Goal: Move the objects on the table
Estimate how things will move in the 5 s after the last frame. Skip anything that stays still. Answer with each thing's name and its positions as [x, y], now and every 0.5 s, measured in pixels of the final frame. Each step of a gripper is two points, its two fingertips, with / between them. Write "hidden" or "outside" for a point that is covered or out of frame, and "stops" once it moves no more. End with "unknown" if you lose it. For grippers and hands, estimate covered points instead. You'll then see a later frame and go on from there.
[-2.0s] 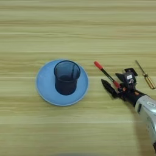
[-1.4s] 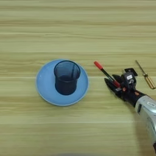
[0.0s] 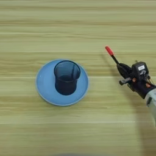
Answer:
red and black marker: [118, 63] [150, 62] [155, 71] [155, 72] [155, 73] [155, 75] stops
black robot gripper: [117, 65]/[120, 63] [149, 64]/[152, 63] outside outside outside [150, 73]/[155, 72] [131, 68]/[148, 61] [104, 72]/[125, 61] [83, 84]/[100, 68] [71, 92]/[85, 73] [68, 92]/[81, 73]

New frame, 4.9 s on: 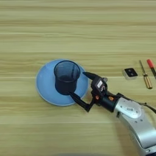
black mesh pen holder: [67, 78] [67, 78] [67, 78] [66, 76] [64, 75] [64, 74] [67, 71] [88, 60] [107, 58] [110, 59] [110, 58]
blue plate: [62, 82] [62, 82] [62, 82] [61, 81] [60, 80] stops
black robot gripper: [68, 92]/[82, 73] [64, 93]/[77, 73] [61, 90]/[74, 72] [58, 89]/[71, 70] [56, 87]/[69, 69] [56, 86]/[68, 69] [59, 82]/[71, 66] [78, 71]/[93, 58] [97, 67]/[114, 57] [99, 68]/[117, 58] [100, 70]/[119, 61]

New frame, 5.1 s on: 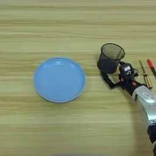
blue plate: [60, 80] [60, 80] [60, 80] [60, 80] [60, 80] [60, 80] [58, 82] [63, 79] [69, 74] [74, 71] [77, 70]
black robot gripper: [101, 71]/[120, 62] [92, 76]/[110, 64] [84, 81]/[101, 67] [76, 86]/[92, 69] [61, 83]/[77, 65] [50, 83]/[66, 69] [53, 82]/[70, 71] [58, 75]/[76, 65] [64, 68]/[82, 58] [65, 65]/[83, 55] [73, 60]/[92, 50]

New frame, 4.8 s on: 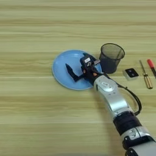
small clear box with black top: [130, 74] hidden hidden hidden [130, 74] [130, 74] [130, 74] [130, 74] [130, 74] [127, 74] [124, 74]
black robot gripper: [66, 64]/[83, 53] [83, 53]/[105, 44] [99, 47]/[124, 39] [109, 55]/[133, 51] [119, 64]/[143, 64] [114, 68]/[136, 68] [116, 65]/[139, 64] [115, 66]/[138, 66] [115, 68]/[137, 68] [116, 68]/[134, 69] [117, 69]/[130, 70]

